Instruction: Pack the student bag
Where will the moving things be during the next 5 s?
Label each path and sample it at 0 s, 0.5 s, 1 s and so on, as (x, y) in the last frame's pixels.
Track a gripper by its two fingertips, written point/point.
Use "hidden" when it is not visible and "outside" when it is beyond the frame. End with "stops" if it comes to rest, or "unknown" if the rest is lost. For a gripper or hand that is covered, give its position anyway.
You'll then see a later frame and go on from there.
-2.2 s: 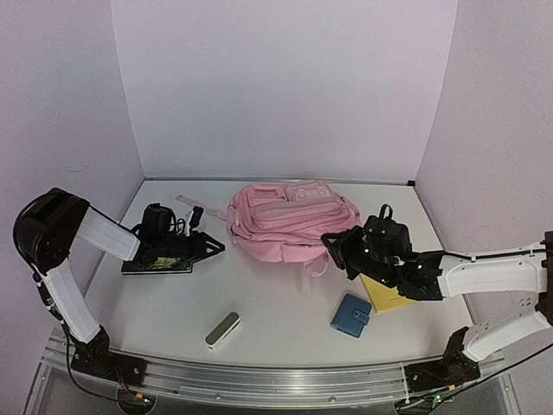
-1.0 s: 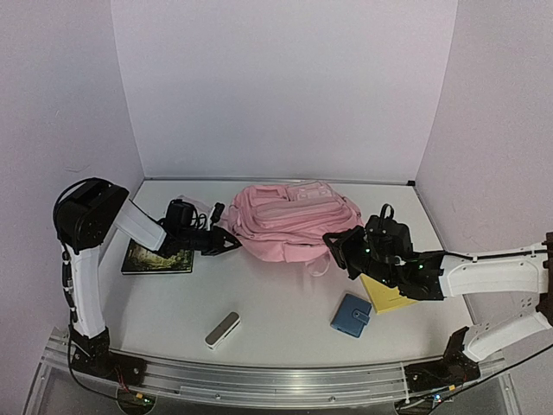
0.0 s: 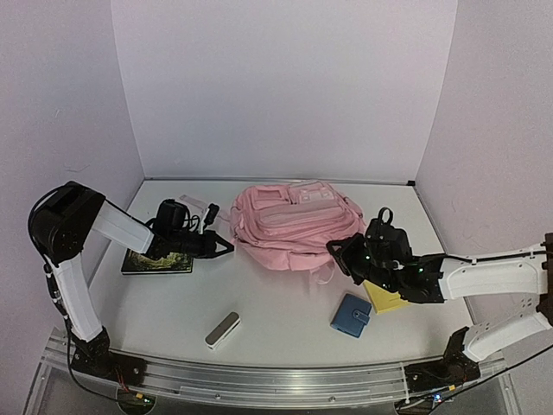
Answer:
pink backpack: (296, 225) (288, 224) (283, 227) (279, 232) (279, 233) (279, 233) (279, 233) (279, 232) (279, 232) (276, 232) (272, 232)
left gripper: (234, 247)/(233, 250) (240, 258)/(239, 260) (253, 269)/(252, 271) (269, 281)/(268, 284) (255, 273)/(254, 276) (241, 255)/(240, 259) (246, 261)/(245, 265) (247, 262)/(246, 266) (242, 264)/(241, 267) (229, 257)/(228, 260) (218, 243)/(217, 246)
right gripper: (327, 243)/(327, 246) (312, 250)/(312, 254) (301, 253)/(301, 264) (291, 255)/(292, 275) (275, 268)/(277, 288) (257, 278)/(255, 297) (237, 279)/(235, 300) (230, 284)/(226, 303) (237, 283)/(233, 301) (268, 270)/(268, 288) (285, 263)/(284, 282)

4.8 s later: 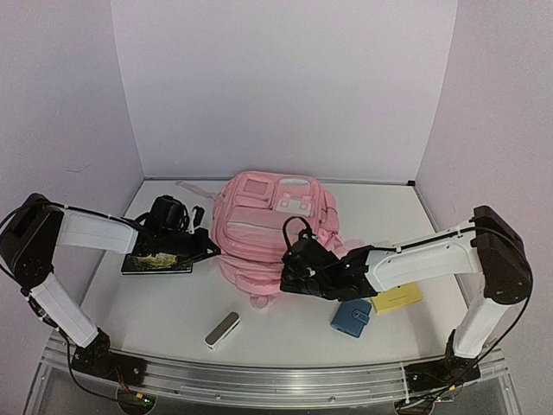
pink backpack: (273, 232) (271, 232) (270, 231) (270, 231) (271, 232) (269, 233) (262, 234) (253, 236) (245, 240) (249, 247) (248, 248)
left gripper: (221, 251)/(220, 253) (214, 235)/(213, 238) (228, 231)/(227, 234) (265, 246)/(264, 250) (284, 255)/(283, 258) (277, 251)/(275, 255) (256, 250)/(254, 254) (242, 254)/(240, 259) (228, 260)/(226, 264) (217, 249)/(216, 253) (192, 228)/(190, 232)
right gripper: (283, 261)/(282, 286) (287, 265)/(287, 278) (289, 261)/(289, 265) (289, 251)/(290, 254) (294, 251)/(294, 254) (303, 250)/(303, 254) (309, 247)/(309, 251) (309, 242)/(309, 246) (311, 237)/(311, 241) (321, 220)/(321, 225) (296, 220)/(296, 225)

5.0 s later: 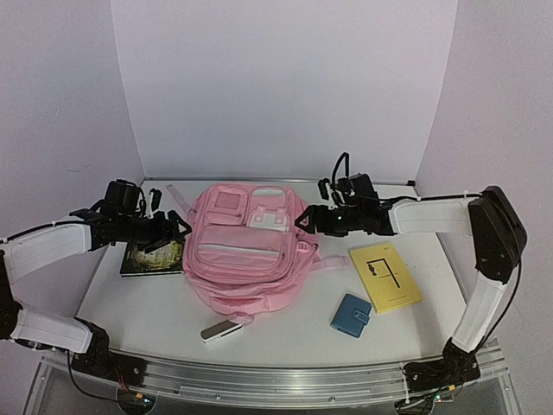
brown and white oblong case: (223, 330) (223, 330) (223, 330) (222, 330) (222, 330) (222, 330) (214, 336) (209, 340) stops
left gripper: (192, 228)/(190, 232) (190, 241)/(188, 244) (190, 248)/(188, 251) (190, 252)/(189, 257) (191, 254)/(189, 259) (189, 255)/(188, 259) (188, 252)/(186, 257) (187, 250)/(185, 254) (186, 249)/(184, 253) (185, 246)/(183, 250) (190, 228)/(188, 232)
right gripper: (296, 220)/(296, 225) (294, 228)/(298, 236) (293, 229)/(297, 239) (291, 227)/(296, 237) (291, 226)/(296, 236) (293, 228)/(296, 235) (294, 238)/(296, 244) stops

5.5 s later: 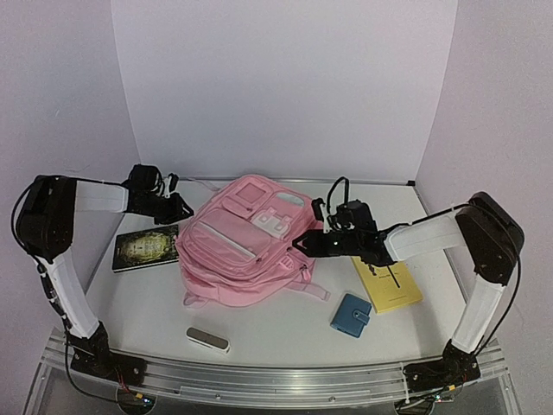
left gripper: (194, 212)/(193, 215) (187, 232)/(184, 242) (184, 246)/(178, 260) (187, 251)/(180, 263) (190, 256)/(181, 266) (188, 258)/(183, 264) (186, 246)/(184, 250) (187, 242)/(186, 245) stops
right gripper: (293, 241)/(293, 245) (291, 249)/(291, 253) (289, 253)/(290, 257) (287, 252)/(288, 256) (285, 252)/(287, 255) (284, 252)/(285, 255) (286, 244)/(287, 248) (282, 247)/(283, 251) (282, 249)/(283, 253) stops

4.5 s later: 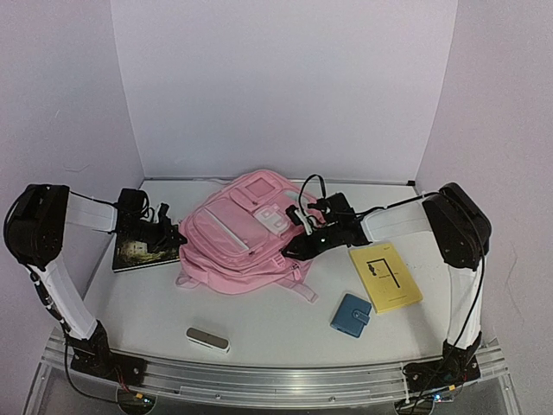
pink backpack: (248, 233) (248, 233) (246, 235) (249, 240) (253, 242) (257, 243) (260, 244) (263, 244) (265, 244) (268, 245) (273, 245)
left gripper: (188, 240)/(186, 244) (188, 240)/(186, 244) (185, 238)/(184, 241) (187, 238)/(185, 242) (191, 241)/(189, 245) (196, 244)/(194, 248) (200, 247)/(198, 250) (203, 250)/(202, 254) (206, 254)/(205, 257) (211, 258)/(210, 261) (221, 261)/(220, 264)
right gripper: (282, 252)/(283, 255) (281, 252)/(282, 257) (284, 251)/(286, 254) (264, 269)/(265, 274) (261, 276)/(263, 281) (259, 282)/(260, 287) (256, 287)/(257, 292) (249, 280)/(250, 284) (242, 272)/(243, 277) (234, 265)/(236, 269) (227, 260)/(228, 263)

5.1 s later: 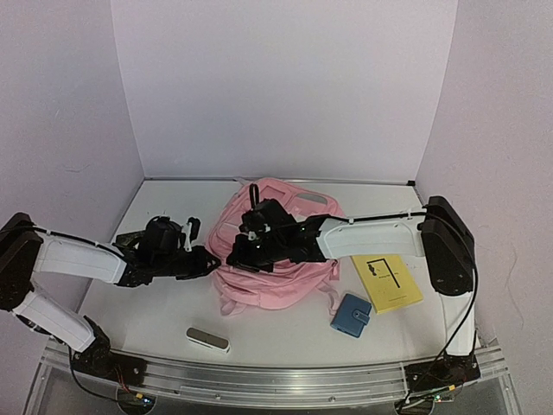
pink backpack: (273, 245) (273, 245) (275, 245) (276, 245) (278, 245) (279, 245) (277, 246) (276, 247) (274, 249) (273, 257) (271, 264)
left gripper: (221, 262)/(220, 265) (220, 260)/(219, 264) (232, 269)/(231, 272) (232, 270)/(229, 275) (231, 271)/(227, 277) (230, 270)/(225, 277) (228, 263)/(225, 269) (227, 256)/(224, 261) (216, 244)/(215, 248) (211, 229)/(210, 232) (215, 216)/(214, 220)
right gripper: (226, 260)/(227, 264) (236, 219)/(236, 222) (251, 233)/(252, 236) (253, 236)/(254, 240) (255, 240)/(256, 244) (255, 245)/(256, 248) (251, 251)/(252, 255) (246, 258)/(248, 263) (251, 257)/(254, 263) (267, 245)/(269, 250) (276, 235)/(277, 240)

